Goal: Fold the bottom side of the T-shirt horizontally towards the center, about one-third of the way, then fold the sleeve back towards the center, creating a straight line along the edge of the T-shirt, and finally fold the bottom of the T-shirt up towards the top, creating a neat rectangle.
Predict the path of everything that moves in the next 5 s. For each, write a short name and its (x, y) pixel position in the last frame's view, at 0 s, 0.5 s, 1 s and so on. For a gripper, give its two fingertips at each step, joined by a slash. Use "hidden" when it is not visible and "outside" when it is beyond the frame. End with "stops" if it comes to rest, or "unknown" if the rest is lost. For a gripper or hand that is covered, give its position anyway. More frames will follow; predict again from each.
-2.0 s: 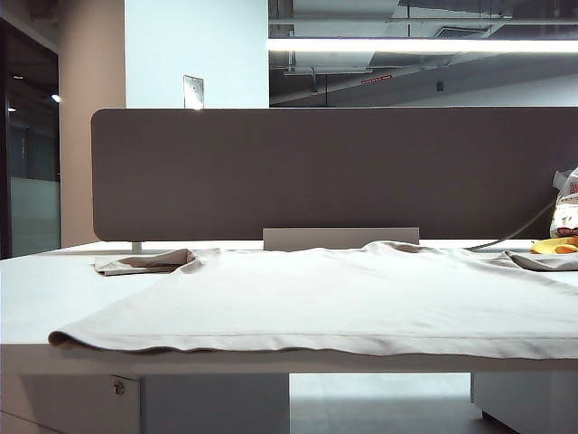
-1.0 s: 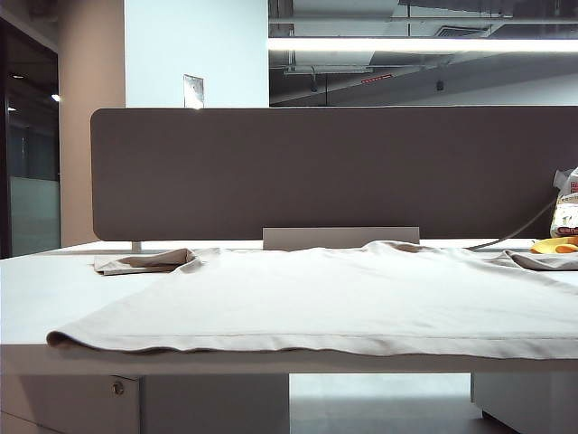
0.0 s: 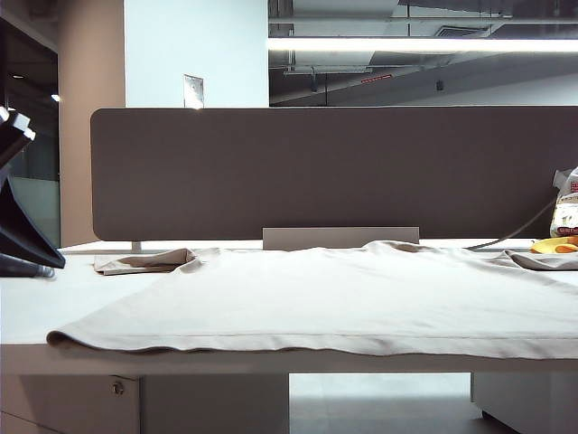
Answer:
light grey T-shirt: (348, 300) (348, 300) (348, 300) (348, 300) (349, 300) (356, 289) (357, 272) (358, 260) stops
robot's left gripper: (48, 270)/(61, 261) (40, 309)/(78, 273) (18, 349)/(79, 290) (43, 366)/(99, 305) (70, 337)/(75, 332) (120, 246)/(123, 243) (139, 229)/(141, 226) (156, 211)/(158, 209) (155, 209)/(158, 207) (164, 216)/(166, 215) (168, 221)/(170, 219)
robot's right gripper: outside outside outside outside outside outside outside outside (567, 198)/(569, 199) (529, 220)/(531, 222) (525, 210)/(527, 212)

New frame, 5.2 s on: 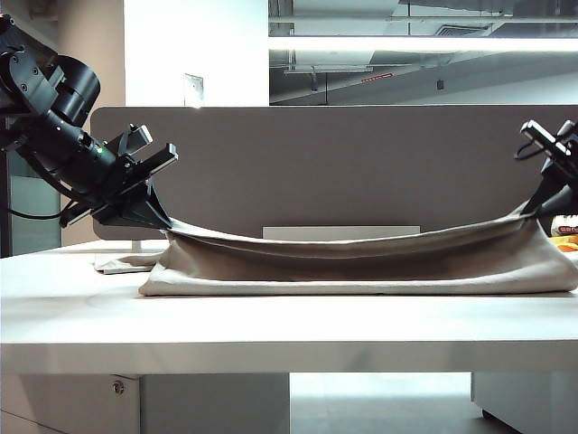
light grey T-shirt: (359, 261) (354, 268) (351, 271) (351, 271) (351, 271) (351, 271) (351, 271) (351, 271) (354, 273) (353, 277) (348, 281)
robot's left gripper: (167, 226)/(170, 225) (134, 242)/(186, 218) (123, 271)/(176, 243) (129, 280)/(179, 253) (146, 285)/(185, 264) (155, 285)/(191, 268) (161, 281)/(174, 276) (161, 281)/(163, 280) (154, 292)/(157, 291) (138, 307)/(141, 306) (110, 280)/(113, 279)
robot's right gripper: (522, 215)/(525, 218) (503, 212)/(554, 254) (527, 246)/(571, 277) (534, 254)/outside (540, 260)/outside (542, 264)/outside (551, 271)/(576, 287) (565, 280)/(567, 281) (572, 290)/(574, 291) outside outside

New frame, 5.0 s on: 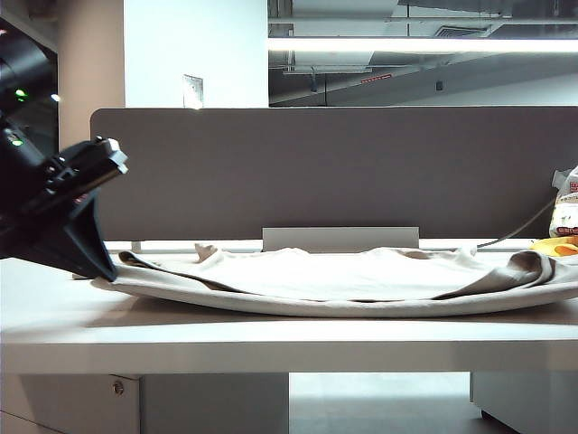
light grey T-shirt: (348, 281) (342, 290) (338, 294) (331, 297) (325, 299) stops
robot's left gripper: (110, 280)/(113, 279) (74, 294)/(77, 292) (59, 293)/(63, 291) (54, 298)/(58, 297) (31, 305)/(111, 261) (58, 256)/(110, 235) (81, 229)/(128, 211) (68, 239)/(115, 224) (54, 245)/(100, 234) (41, 265)/(88, 256) (40, 277)/(86, 268)

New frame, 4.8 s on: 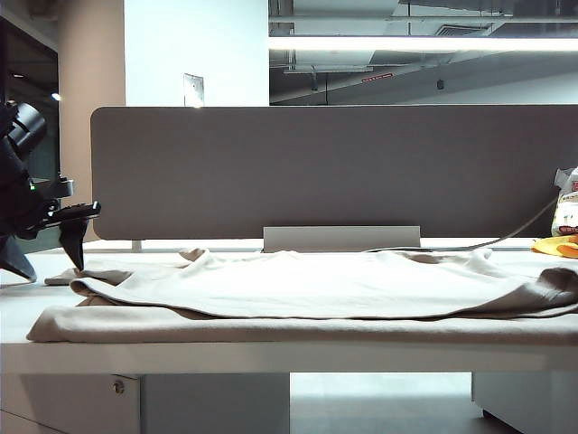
robot's left gripper: (33, 278)/(80, 269) (46, 277)/(91, 268) (58, 277)/(90, 271) (75, 277)/(81, 276) (88, 275)/(91, 274) (122, 260)/(124, 259) (176, 220)/(178, 220) (222, 225)/(225, 224) (221, 226)/(246, 217) (218, 229)/(261, 209) (222, 228)/(264, 205)
robot's right gripper: outside outside outside outside outside (561, 235)/(563, 236) (512, 211)/(514, 212) (444, 208)/(446, 209) (424, 204)/(446, 223) (399, 177)/(431, 219) (380, 183)/(414, 231)

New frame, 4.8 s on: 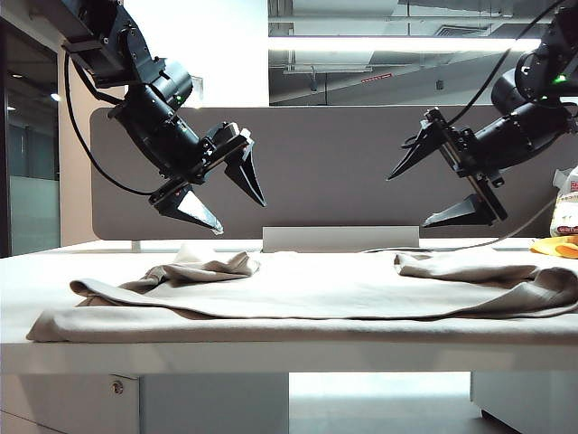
robot's left gripper: (222, 228)/(265, 205) (215, 220)/(247, 205) (192, 175)/(220, 166) (165, 123)/(189, 120) (141, 111)/(167, 108) (111, 130)/(141, 122) (79, 201)/(114, 187) (37, 293)/(90, 269) (37, 292)/(91, 268) (28, 296)/(83, 273) (26, 325)/(76, 307)
robot's right gripper: (387, 179)/(420, 226) (393, 203)/(425, 237) (427, 185)/(470, 213) (463, 147)/(509, 170) (487, 152)/(537, 175) (515, 178)/(571, 205) (562, 208)/outside outside outside outside outside

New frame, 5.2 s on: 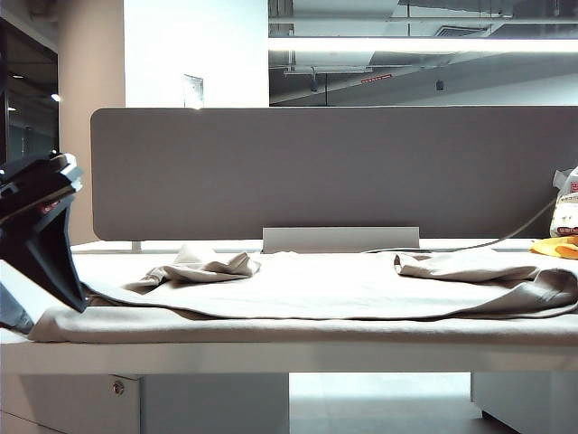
light grey T-shirt: (325, 298) (325, 298) (325, 298) (326, 298) (328, 298) (332, 289) (338, 250) (346, 241) (351, 241) (348, 245) (343, 263)
robot's left gripper: (30, 329)/(81, 310) (44, 319)/(83, 302) (51, 313)/(78, 302) (59, 335)/(64, 333) (79, 318)/(83, 316) (103, 244)/(106, 243) (120, 174)/(123, 173) (154, 184)/(156, 183) (175, 196)/(177, 196) (169, 212)/(171, 211) (149, 206)/(193, 207)
robot's right gripper: outside outside outside outside outside outside (559, 159)/(561, 161) (532, 173)/(534, 175) (506, 190)/(508, 191) (487, 198)/(488, 199) (464, 172)/(506, 202)

